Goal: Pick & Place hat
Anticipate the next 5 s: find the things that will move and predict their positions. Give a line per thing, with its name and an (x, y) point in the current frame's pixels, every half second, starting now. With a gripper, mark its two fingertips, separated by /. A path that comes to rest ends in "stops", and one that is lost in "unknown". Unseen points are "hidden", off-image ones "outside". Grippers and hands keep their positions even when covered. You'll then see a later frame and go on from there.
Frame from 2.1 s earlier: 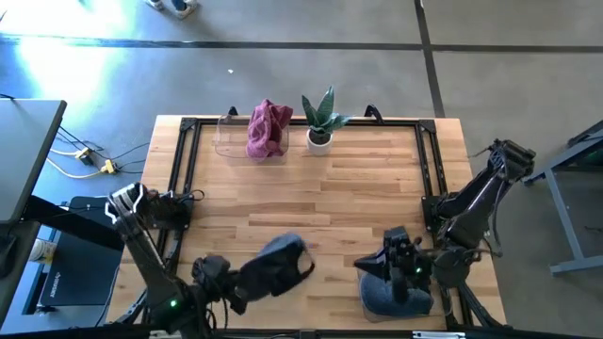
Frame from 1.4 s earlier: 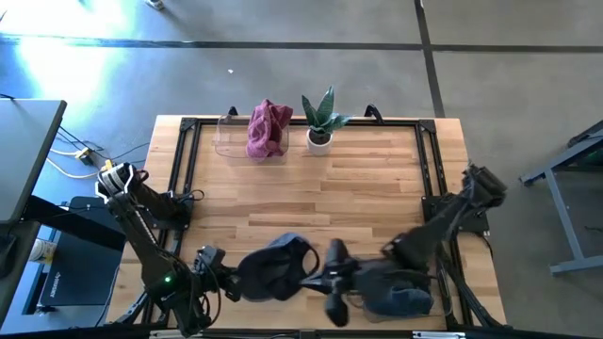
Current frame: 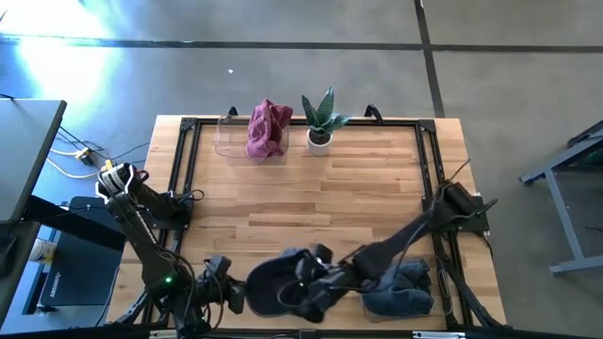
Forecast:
blue denim cap: (283, 282) (284, 282) (285, 282) (288, 280) (288, 282) (296, 280) (305, 278) (315, 275) (313, 277) (302, 274) (292, 275)
robot's left gripper: (253, 287)/(253, 287) (261, 288)/(261, 288) (260, 291)/(260, 291) (260, 290)/(260, 290) (261, 292)/(261, 292) (254, 278)/(255, 278) (267, 262)/(268, 262) (285, 272)/(285, 272) (290, 284)/(291, 284) (270, 277)/(270, 277) (257, 280)/(257, 280)
robot's right gripper: (295, 282)/(295, 282) (293, 275)/(293, 275) (308, 287)/(308, 287) (333, 274)/(339, 258) (318, 256)/(321, 253) (345, 244)/(346, 243) (335, 246)/(339, 240) (329, 278)/(329, 277) (304, 262)/(305, 261) (319, 262)/(319, 262) (318, 271)/(319, 263)

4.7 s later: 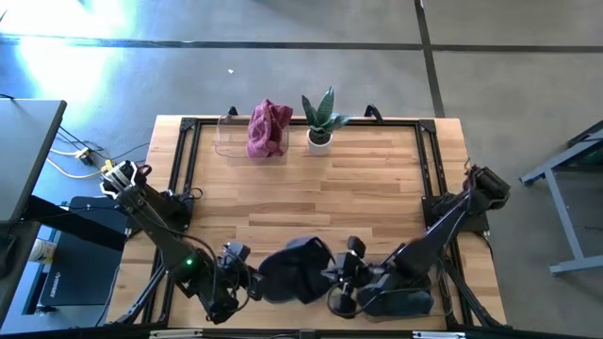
blue denim cap: (296, 271) (289, 278) (290, 277) (290, 277) (285, 292) (287, 284) (296, 255) (283, 262) (281, 266) (281, 253) (281, 250)
robot's left gripper: (265, 274)/(265, 274) (256, 281)/(256, 281) (259, 276)/(259, 276) (258, 277)/(258, 277) (255, 283)/(255, 283) (269, 245)/(269, 245) (264, 254)/(264, 254) (247, 267)/(253, 269) (249, 321)/(253, 325) (241, 261)/(242, 262) (242, 290)/(242, 290)
robot's right gripper: (322, 273)/(322, 272) (317, 270)/(319, 257) (321, 264)/(322, 250) (324, 268)/(325, 254) (332, 280)/(332, 265) (340, 292)/(341, 277) (335, 293)/(337, 278) (322, 276)/(326, 263) (325, 280)/(329, 266) (319, 272)/(323, 260) (288, 244)/(292, 236)

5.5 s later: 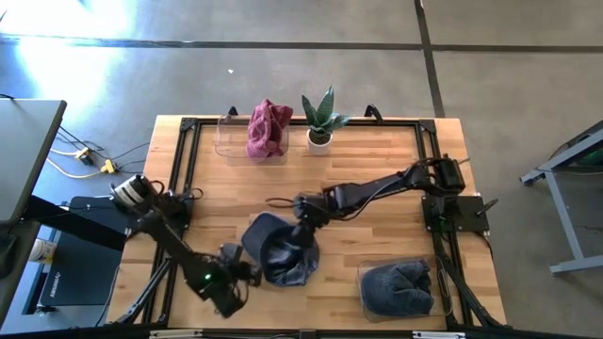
blue denim cap: (281, 250) (296, 249) (300, 249) (300, 249) (290, 235) (284, 231) (283, 233) (286, 237) (292, 236) (294, 238) (289, 244)
robot's left gripper: (252, 266)/(252, 266) (261, 231)/(261, 231) (271, 260)/(271, 260) (287, 273)/(287, 273) (298, 265)/(298, 265) (285, 235)/(285, 235) (288, 255)/(288, 255) (296, 260)/(296, 260) (303, 251)/(305, 252) (314, 266)/(316, 281) (301, 272)/(302, 287)
robot's right gripper: (298, 230)/(303, 224) (324, 253)/(328, 248) (324, 235)/(333, 227) (312, 229)/(321, 229) (310, 219)/(310, 219) (308, 222)/(308, 222) (311, 226)/(311, 226) (315, 225)/(315, 225) (316, 225)/(317, 225) (314, 228)/(314, 228) (307, 227)/(308, 227)

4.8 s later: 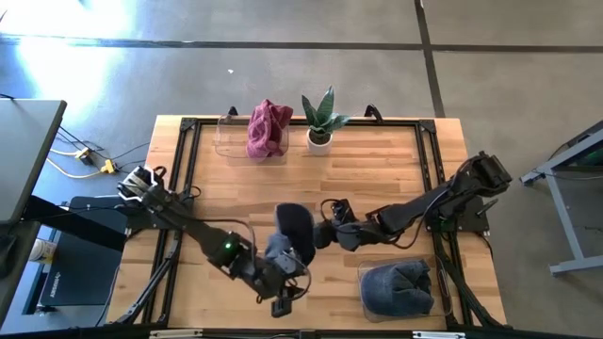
blue denim cap: (290, 242) (288, 247) (285, 246) (281, 245) (279, 246) (283, 249) (285, 249) (283, 256) (283, 261) (282, 255) (277, 247)
robot's left gripper: (309, 274)/(310, 289) (303, 287)/(300, 303) (308, 266)/(311, 277) (303, 267)/(303, 267) (294, 288)/(294, 288) (306, 293)/(306, 293) (310, 279)/(310, 281) (312, 292)/(313, 304) (292, 333)/(291, 334) (292, 334)/(292, 334) (279, 312)/(280, 319)
robot's right gripper: (310, 229)/(310, 229) (304, 226)/(304, 226) (305, 223)/(305, 223) (305, 225)/(305, 225) (295, 226)/(295, 226) (305, 227)/(305, 227) (304, 228)/(304, 228) (296, 233)/(296, 233) (287, 235)/(288, 235) (295, 226)/(296, 226) (296, 227)/(296, 227)

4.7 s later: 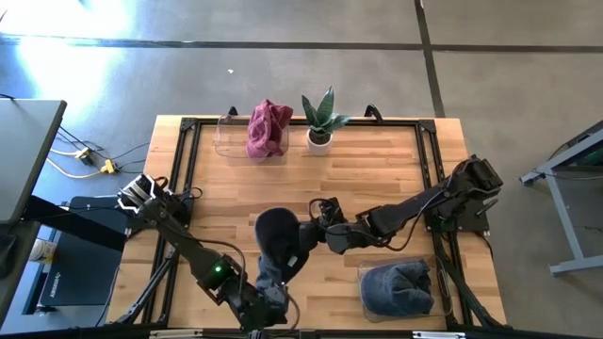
blue denim cap: (281, 251) (274, 245) (269, 244) (270, 251) (280, 253) (292, 251) (303, 249) stops
robot's left gripper: (286, 325)/(286, 326) (275, 293)/(278, 308) (273, 267)/(283, 280) (281, 275)/(289, 290) (309, 286)/(311, 305) (289, 272)/(294, 288) (276, 282)/(280, 295) (264, 292)/(267, 305) (265, 286)/(269, 298) (267, 282)/(271, 294) (273, 283)/(277, 294)
robot's right gripper: (296, 222)/(296, 222) (298, 231)/(298, 231) (300, 234)/(300, 234) (297, 238)/(297, 238) (299, 237)/(299, 236) (317, 233)/(317, 233) (315, 219)/(324, 215) (322, 299)/(318, 285) (315, 294)/(310, 283) (314, 293)/(314, 292) (311, 263)/(311, 263)

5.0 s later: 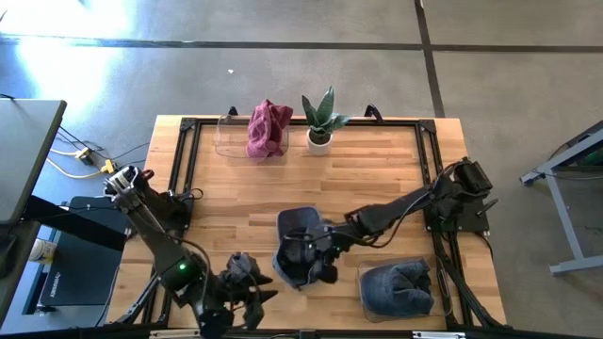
blue denim cap: (303, 248) (303, 248) (306, 248) (308, 249) (314, 237) (314, 234) (306, 233) (302, 233) (320, 227) stops
robot's left gripper: (273, 283)/(277, 294) (271, 292)/(275, 303) (278, 280)/(283, 290) (271, 279)/(276, 290) (285, 254)/(291, 263) (299, 253)/(305, 261) (276, 238)/(283, 246) (287, 251)/(294, 258) (280, 245)/(286, 250) (269, 287)/(273, 293) (260, 299)/(264, 304)
robot's right gripper: (311, 263)/(311, 263) (312, 282)/(306, 271) (313, 279)/(312, 276) (310, 259)/(311, 258) (323, 232)/(324, 230) (326, 230)/(333, 222) (332, 270)/(332, 257) (312, 255)/(315, 248) (343, 248)/(343, 247) (328, 270)/(328, 255) (323, 258)/(321, 249)

